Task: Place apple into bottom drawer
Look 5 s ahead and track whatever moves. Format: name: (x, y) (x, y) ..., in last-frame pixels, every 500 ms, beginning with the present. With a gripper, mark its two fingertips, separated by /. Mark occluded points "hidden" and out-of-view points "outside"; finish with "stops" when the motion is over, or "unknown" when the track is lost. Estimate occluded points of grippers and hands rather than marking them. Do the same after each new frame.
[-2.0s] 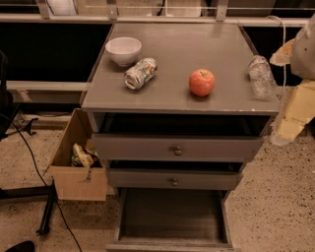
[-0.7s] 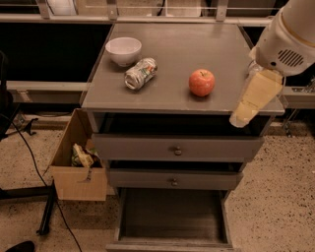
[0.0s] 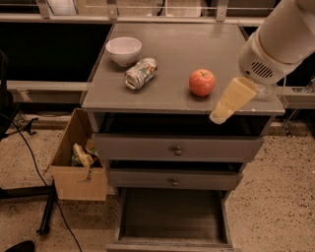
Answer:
robot gripper: (216, 120)/(243, 62) (216, 116)/(244, 61) (213, 110)/(242, 60) (208, 102)/(240, 59) (203, 94)/(237, 58) (196, 94)/(228, 59) (188, 93)/(220, 60) (183, 95)/(211, 62) (181, 95)/(208, 63) (182, 95)/(208, 63) (184, 94)/(206, 67)

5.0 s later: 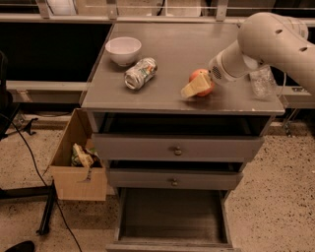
red apple: (202, 83) (202, 82) (204, 78) (214, 77) (230, 77) (237, 82) (240, 85) (241, 90) (249, 99) (252, 114) (249, 127)
robot gripper: (184, 94)/(206, 67) (189, 92)/(201, 72) (192, 89)/(200, 71) (202, 89)/(210, 69) (219, 92)/(227, 69) (227, 97)/(234, 73) (230, 100)/(237, 76) (232, 106)/(237, 81) (239, 117)/(245, 90) (242, 131)/(246, 104) (239, 143)/(244, 118)

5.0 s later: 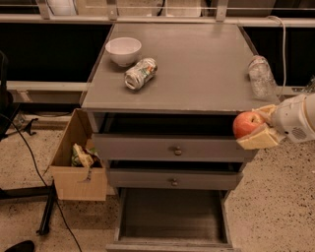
red apple: (249, 127) (244, 139) (241, 147) (233, 164) (226, 177) (226, 178) (226, 182) (222, 186) (219, 192) (218, 194) (217, 197)
robot gripper: (239, 143)/(244, 118) (235, 155)/(239, 129) (233, 161)/(237, 137) (225, 177)/(228, 155) (220, 190)/(222, 168) (220, 191)/(222, 169) (220, 194)/(222, 172) (217, 199)/(218, 177) (214, 204)/(215, 182) (213, 206)/(214, 184) (212, 209)/(213, 187)

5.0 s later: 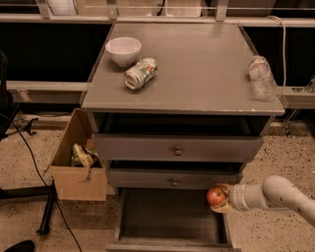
red apple: (217, 197) (214, 203) (211, 207) (209, 211) (206, 214) (202, 218) (196, 220) (193, 223) (190, 222) (190, 220) (189, 217)
robot gripper: (212, 209)/(213, 187) (210, 214)/(211, 193) (208, 219)/(207, 198) (205, 222)/(204, 201) (203, 225)/(202, 205) (200, 228)/(198, 208) (194, 231)/(192, 211) (191, 234)/(189, 213) (188, 233)/(186, 213) (188, 230)/(186, 210) (187, 227)/(186, 208)

